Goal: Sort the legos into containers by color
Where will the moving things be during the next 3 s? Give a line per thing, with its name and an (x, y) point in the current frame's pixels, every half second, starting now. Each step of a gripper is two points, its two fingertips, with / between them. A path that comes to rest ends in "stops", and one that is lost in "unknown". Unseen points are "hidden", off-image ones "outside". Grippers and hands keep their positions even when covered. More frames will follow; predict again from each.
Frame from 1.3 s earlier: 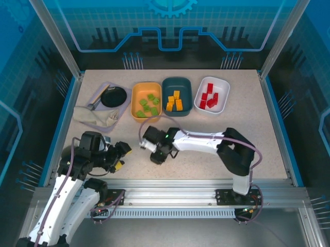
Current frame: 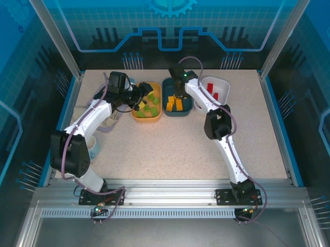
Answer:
robot's left gripper: (146, 102)/(153, 92) (146, 102)/(153, 92) (131, 109)/(144, 98) (99, 128)/(118, 123) (101, 122)/(119, 120) (105, 116)/(122, 114) (106, 116)/(123, 115)
robot's right gripper: (181, 95)/(186, 94) (178, 93)/(187, 92) (186, 88)/(207, 88) (223, 130)/(242, 132) (220, 127)/(238, 127) (216, 115)/(233, 113) (215, 114)/(232, 113)

